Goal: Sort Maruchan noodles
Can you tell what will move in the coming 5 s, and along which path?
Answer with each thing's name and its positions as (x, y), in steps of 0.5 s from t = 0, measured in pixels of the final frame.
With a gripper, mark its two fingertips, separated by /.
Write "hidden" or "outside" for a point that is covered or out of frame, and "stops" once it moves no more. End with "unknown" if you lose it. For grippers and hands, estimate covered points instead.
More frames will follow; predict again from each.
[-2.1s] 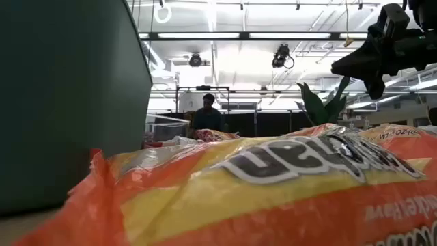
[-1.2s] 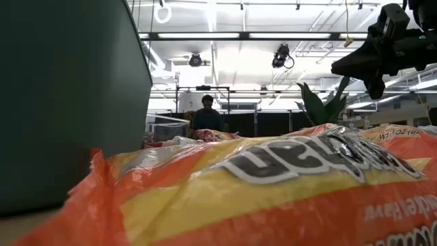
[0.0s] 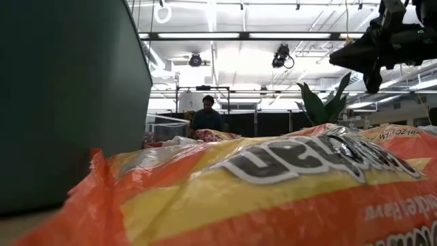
blue and yellow noodle packet: hidden hidden hidden hidden hidden hidden hidden hidden (301, 94) (309, 100) (327, 118)
robot's left gripper: (105, 32)/(98, 21) (108, 31)/(102, 19) (110, 42)/(109, 31) (108, 30)/(104, 18) (108, 37)/(104, 20) stops
robot's right gripper: (329, 56)/(329, 60) (328, 43)/(328, 48) (307, 55)/(307, 58) (299, 90)/(297, 92) (306, 115)/(302, 117) (309, 139)/(305, 138) (305, 140)/(305, 139) (299, 113)/(299, 113) (296, 73)/(297, 73) (307, 74)/(307, 74) (317, 100)/(318, 100)

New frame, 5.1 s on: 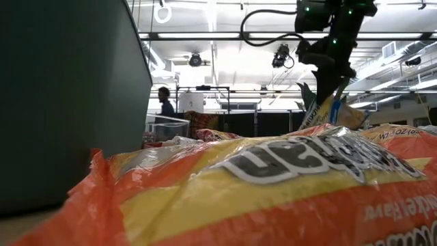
blue and yellow noodle packet: (331, 122) (344, 123) (353, 125) (343, 127) (325, 133) hidden hidden (309, 140) stops
robot's right gripper: (318, 104)/(318, 104) (338, 109)/(340, 110) (345, 112)/(339, 112) (351, 120)/(342, 116) (321, 117)/(314, 113) (310, 112)/(307, 106) (313, 135)/(310, 130) (301, 121)/(298, 119) (324, 120)/(321, 121) (332, 115)/(328, 117) (368, 108)/(359, 116)

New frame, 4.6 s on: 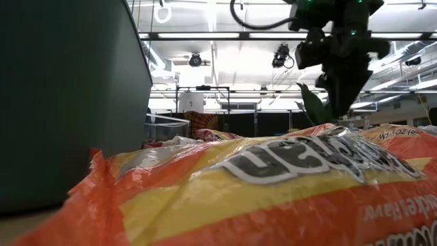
blue and white noodle packet: (425, 137) (425, 137) (425, 137) hidden hidden hidden (336, 120) hidden hidden hidden hidden
robot's right gripper: (341, 115)/(336, 118) (380, 109)/(370, 118) (401, 141)/(390, 144) (395, 154)/(389, 152) (391, 134)/(391, 134) (338, 80)/(338, 80) (321, 102)/(321, 102) (312, 127)/(313, 126) (319, 108)/(322, 107) (335, 137)/(338, 135) (324, 115)/(327, 116)

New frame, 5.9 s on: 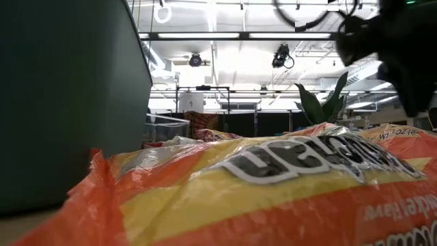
blue and yellow noodle packet: hidden hidden hidden hidden hidden hidden (372, 103) (341, 85) (334, 100) (330, 113) (328, 121)
robot's left gripper: (109, 25)/(105, 11) (109, 25)/(105, 12) (110, 27)/(105, 14) (109, 27)/(103, 14) (109, 26)/(103, 13) (109, 25)/(103, 11) (109, 25)/(103, 11) (109, 27)/(103, 13) (109, 34)/(103, 20) stops
robot's right gripper: (425, 112)/(416, 118) outside outside outside outside (410, 119)/(410, 119) (363, 68)/(363, 68) (336, 54)/(336, 54) (328, 70)/(328, 70) (312, 100)/(312, 100) (305, 122)/(305, 122)

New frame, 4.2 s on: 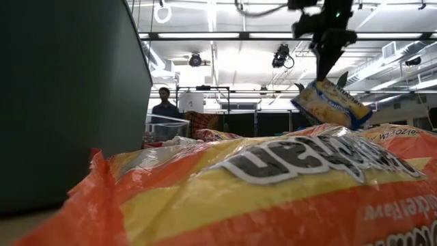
blue and yellow noodle packet: (332, 105) (328, 118) stops
robot's left gripper: (109, 34)/(103, 21) (109, 35)/(103, 22) (109, 35)/(103, 21) (111, 42)/(112, 31) (124, 46)/(126, 38) (150, 68)/(152, 60) (181, 83)/(181, 76) (214, 93)/(207, 92) (225, 123)/(210, 127) (224, 130)/(208, 135) (221, 114)/(208, 117)
robot's right gripper: (319, 81)/(318, 81) (311, 109)/(310, 109) (308, 120)/(308, 119) (304, 97)/(304, 97) (288, 73)/(289, 81) (284, 60)/(282, 69) (292, 84)/(289, 91) (323, 76)/(322, 84) (328, 75)/(328, 85) stops

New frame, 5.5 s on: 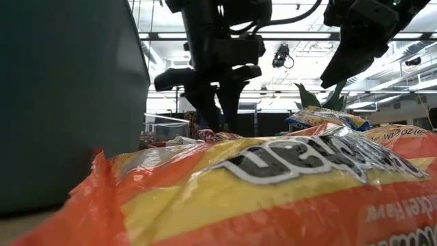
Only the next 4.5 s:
red noodle packet: (221, 139) (222, 140) (230, 135) (238, 128) (209, 85) (182, 87) (161, 106) (146, 116) (140, 126) (142, 139)
robot's left gripper: (233, 129)/(219, 134) (224, 140)/(205, 145) (222, 142)/(215, 144) (227, 114)/(226, 114) (206, 60)/(206, 60) (173, 67)/(173, 67) (154, 88)/(154, 88) (130, 101)/(130, 101) (130, 100)/(130, 100) (146, 94)/(149, 92)
robot's right gripper: (321, 80)/(322, 87) (320, 78)/(321, 85) (317, 76)/(318, 83) (318, 78)/(319, 84) (304, 76)/(308, 75) (279, 59)/(283, 59) (279, 59)/(283, 60) (279, 58)/(282, 60) (278, 59)/(281, 60) (278, 62)/(280, 62)

